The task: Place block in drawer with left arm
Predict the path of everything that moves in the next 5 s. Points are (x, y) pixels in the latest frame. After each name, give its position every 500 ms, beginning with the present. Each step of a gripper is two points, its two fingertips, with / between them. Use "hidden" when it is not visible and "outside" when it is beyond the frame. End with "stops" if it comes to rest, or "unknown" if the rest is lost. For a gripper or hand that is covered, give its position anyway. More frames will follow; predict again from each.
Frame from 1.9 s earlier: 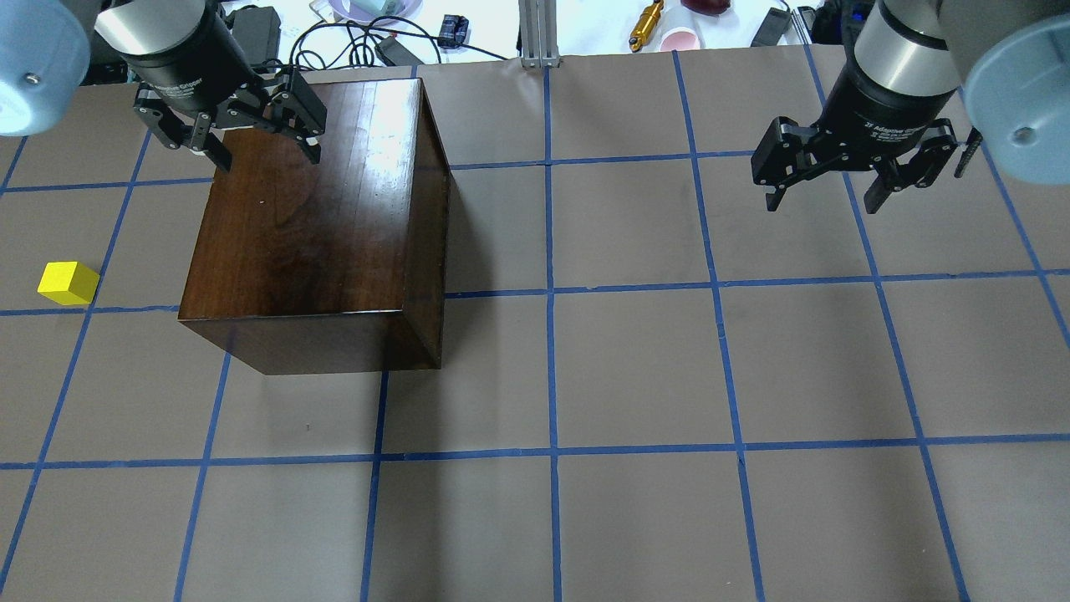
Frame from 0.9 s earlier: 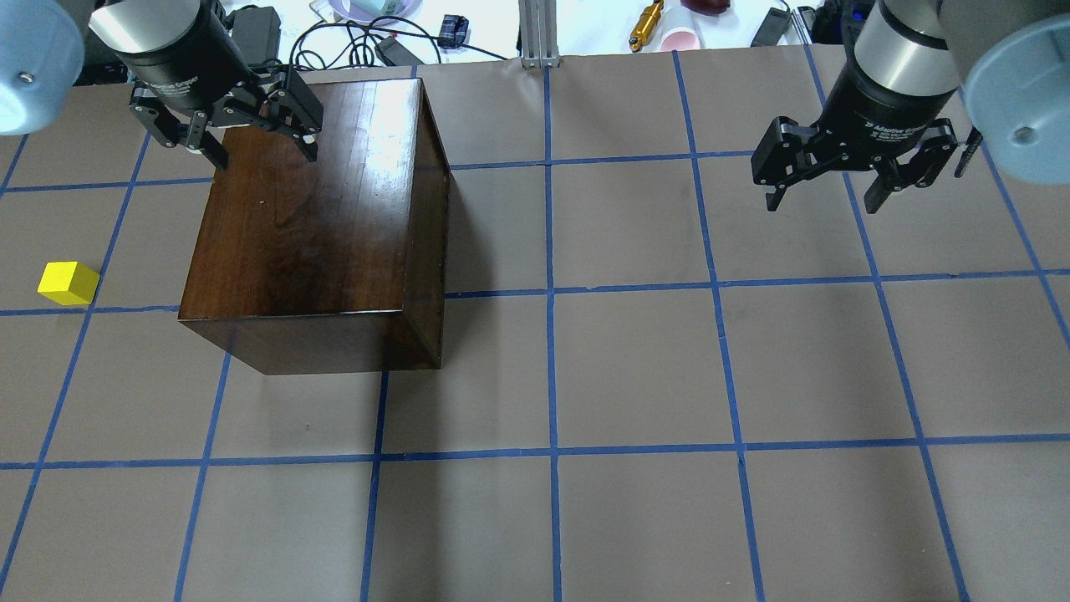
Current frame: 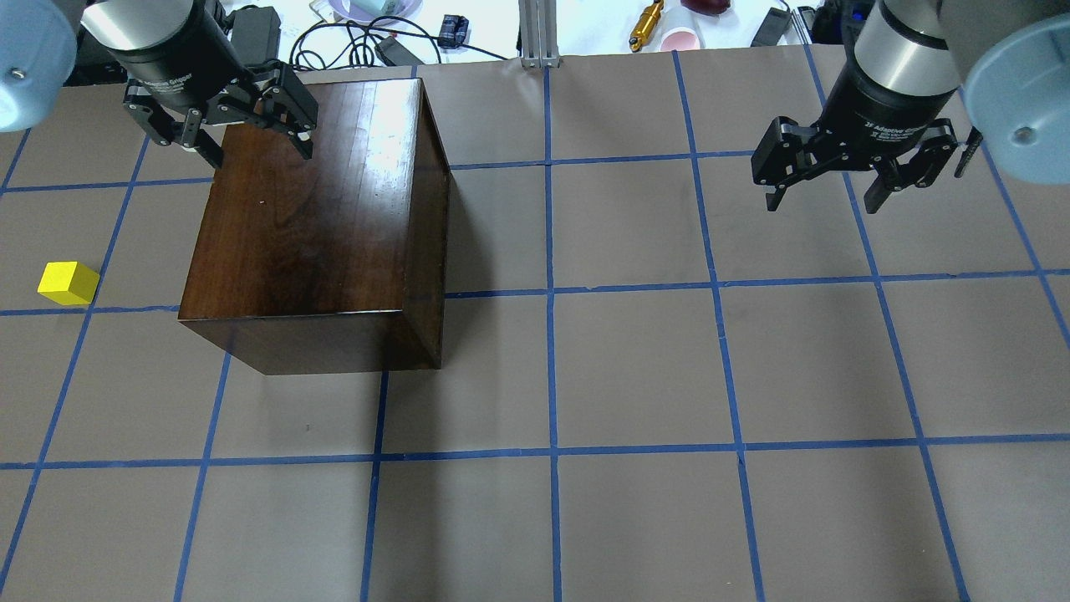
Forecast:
left gripper: (217, 164)/(308, 155) (188, 162)/(275, 155) (154, 172)/(233, 164) (120, 182)/(191, 172) (102, 192)/(165, 181) (128, 203)/(180, 189) (155, 214)/(196, 197) (174, 223)/(208, 202) (184, 227)/(212, 202) stops

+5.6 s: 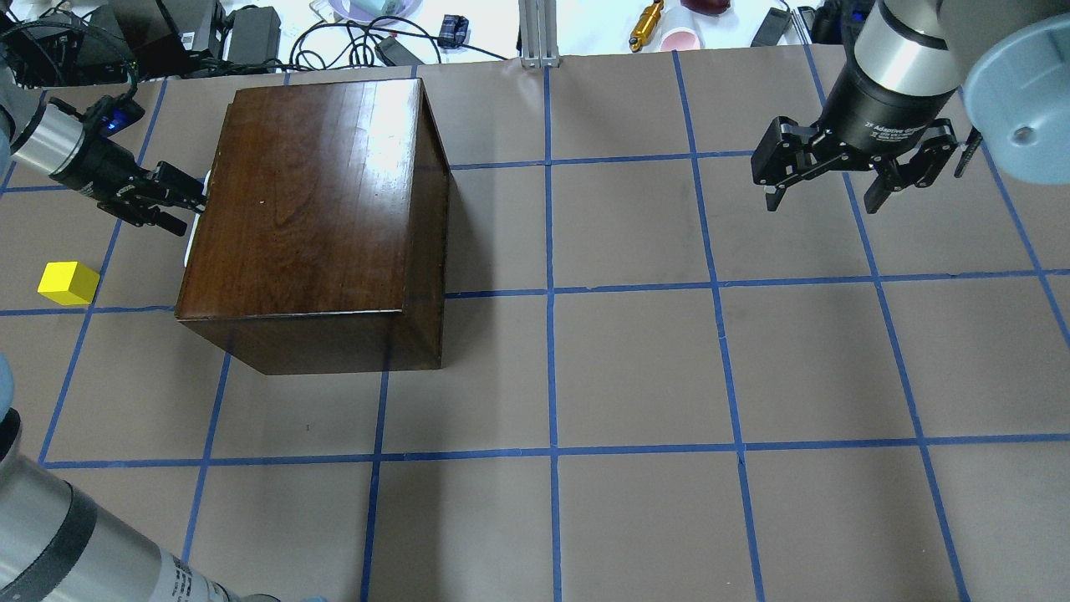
wooden drawer: (291, 224) (282, 225) (273, 225) (262, 226) (249, 227) (238, 227) (229, 229) (222, 229) stops
left gripper: (184, 231)/(206, 206) (174, 231)/(199, 207) (164, 232)/(192, 208) (151, 232)/(182, 210) (133, 234)/(166, 212) (119, 237)/(154, 214) (105, 237)/(144, 215) (98, 236)/(137, 216) (93, 234)/(133, 216) (88, 236)/(129, 217) (76, 228)/(124, 217)

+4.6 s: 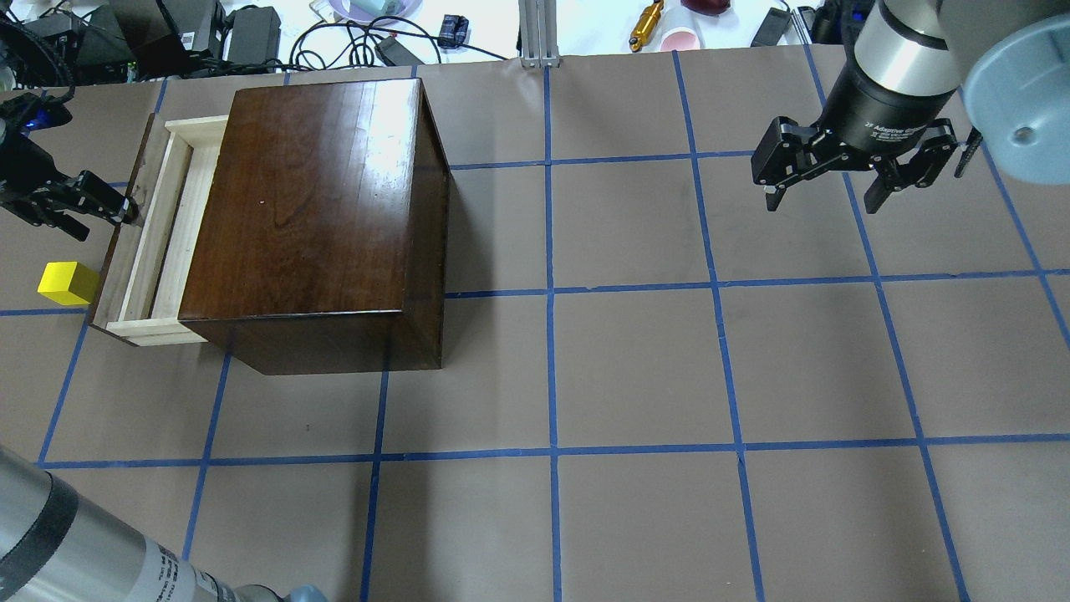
yellow block: (69, 283) (69, 283) (69, 283) (69, 283) (69, 283) (69, 283) (69, 283) (66, 281) (40, 265) (27, 251) (71, 215)
left gripper: (87, 236)/(129, 217) (73, 226)/(121, 216) (48, 221)/(101, 215) (26, 238)/(81, 234) (18, 261)/(74, 262) (31, 272)/(84, 274) (43, 279)/(92, 281) (42, 278)/(84, 281) (13, 262)/(58, 265) (3, 249)/(41, 251) (42, 210)/(91, 213)

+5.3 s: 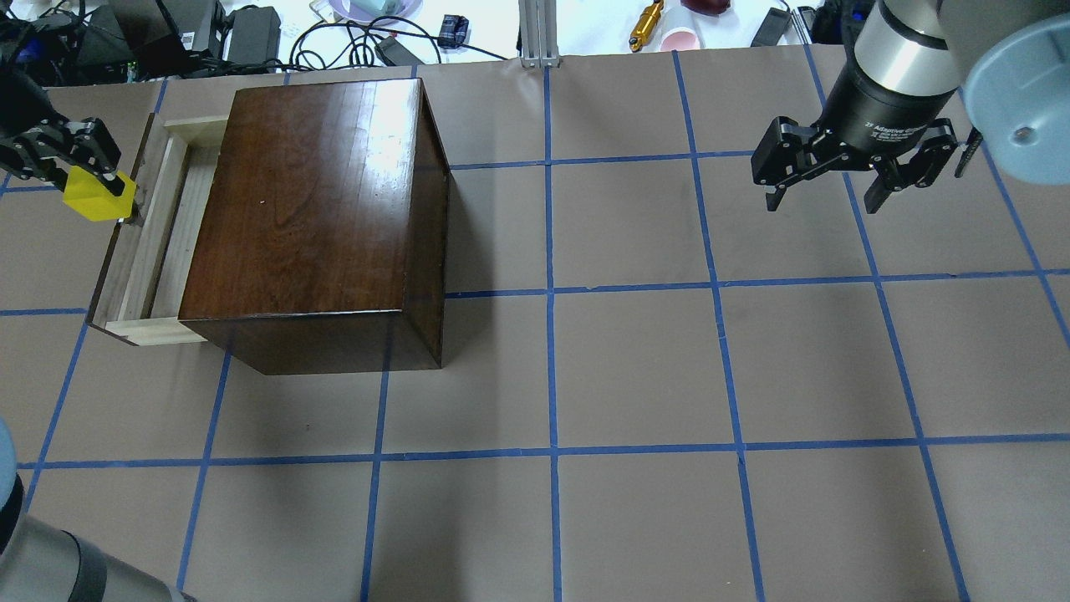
yellow block: (99, 192) (151, 189) (180, 202) (190, 213) (198, 219) stops
left gripper: (67, 186)/(122, 189) (119, 182)/(172, 185) (151, 195)/(201, 197) (164, 210)/(210, 203) (165, 218)/(213, 202) (132, 207)/(197, 190) (79, 185)/(158, 169) (66, 173)/(154, 157) (114, 175)/(205, 162) (162, 177)/(257, 166) (176, 174)/(272, 165)

